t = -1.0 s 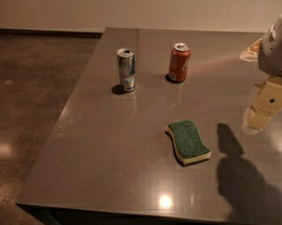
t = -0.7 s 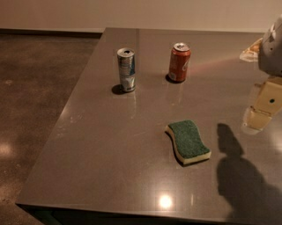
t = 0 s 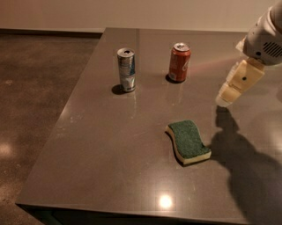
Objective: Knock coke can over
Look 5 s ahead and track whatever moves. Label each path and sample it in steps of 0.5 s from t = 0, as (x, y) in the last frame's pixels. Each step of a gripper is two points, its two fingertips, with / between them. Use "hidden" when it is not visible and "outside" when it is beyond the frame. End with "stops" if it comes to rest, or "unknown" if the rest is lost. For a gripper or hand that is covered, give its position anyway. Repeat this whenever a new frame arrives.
red coke can: (179, 63) (179, 63) (179, 63) (179, 63) (179, 63) (179, 63) (180, 62) (185, 62) (197, 60) (203, 65) (204, 75)
robot gripper: (220, 103)/(237, 47) (202, 85)/(228, 43) (191, 73)/(220, 40) (179, 68)/(209, 39) (167, 65)/(197, 38) (164, 64)/(185, 43) (167, 60)/(176, 49) (174, 58)/(182, 49) (186, 57)/(193, 47) (191, 64)/(197, 53) (191, 75)/(195, 62)

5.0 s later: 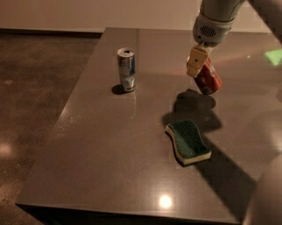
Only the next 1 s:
red coke can: (204, 75) (201, 79) (198, 83)
robot gripper: (191, 75)/(195, 62) (188, 81)/(192, 67) (185, 87)/(189, 73)

